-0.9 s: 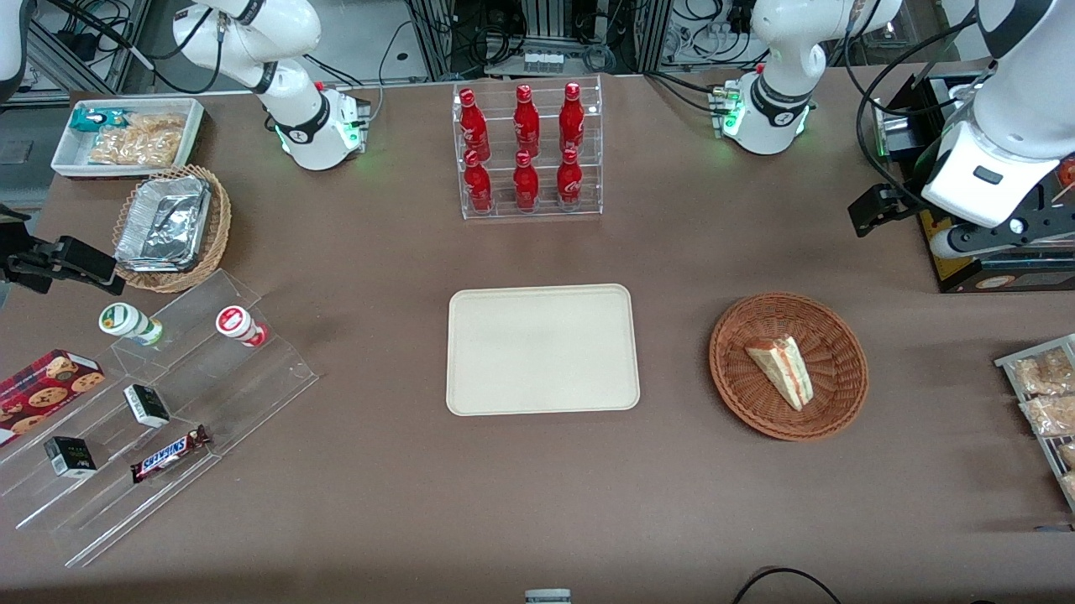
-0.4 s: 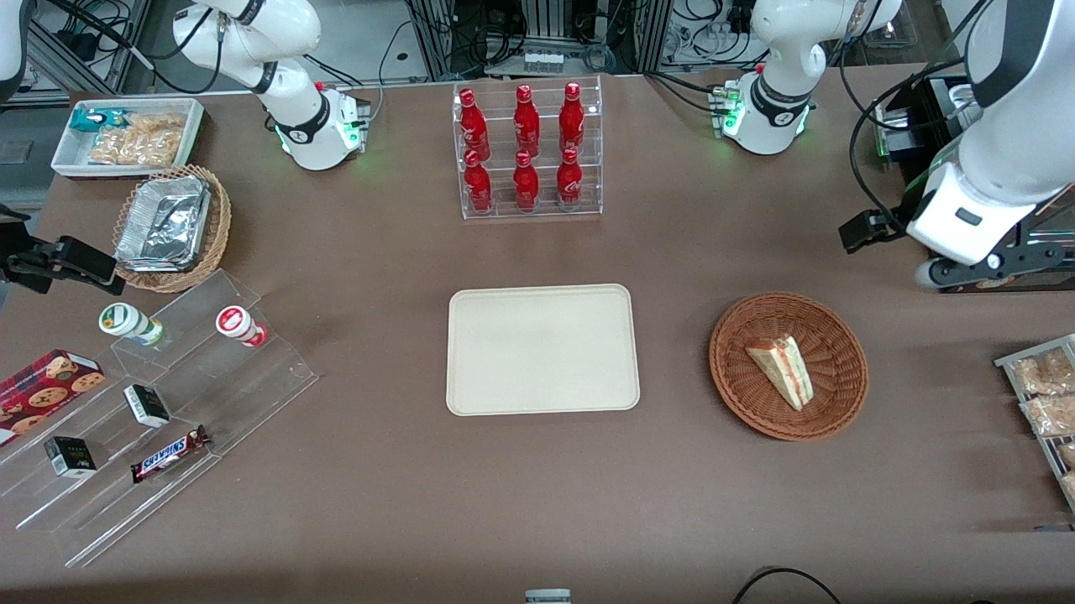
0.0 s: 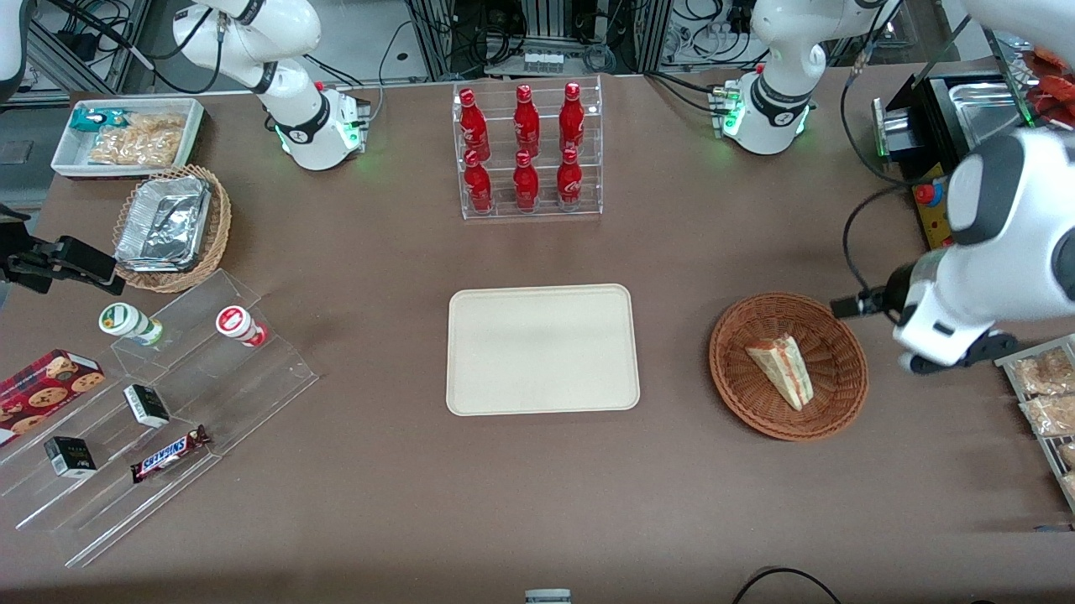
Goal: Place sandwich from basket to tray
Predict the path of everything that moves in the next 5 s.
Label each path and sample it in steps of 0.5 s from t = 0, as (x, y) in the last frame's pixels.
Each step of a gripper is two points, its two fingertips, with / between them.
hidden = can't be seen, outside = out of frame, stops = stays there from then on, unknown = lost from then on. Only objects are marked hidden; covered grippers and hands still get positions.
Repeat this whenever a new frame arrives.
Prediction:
triangular sandwich: (783, 369) (783, 369) (783, 369) (783, 369) (702, 359) (622, 348) (563, 344) (544, 347) hidden (544, 347) (544, 347)
right gripper: (910, 364)/(974, 354) (835, 393)/(873, 379) (793, 388)/(830, 371) (778, 379)/(801, 364) (696, 368)/(720, 358) (614, 357)/(638, 351) (554, 355)/(578, 352) (535, 365)/(567, 360) (572, 380)/(631, 370) (716, 379)/(789, 366) (860, 351)/(941, 342)

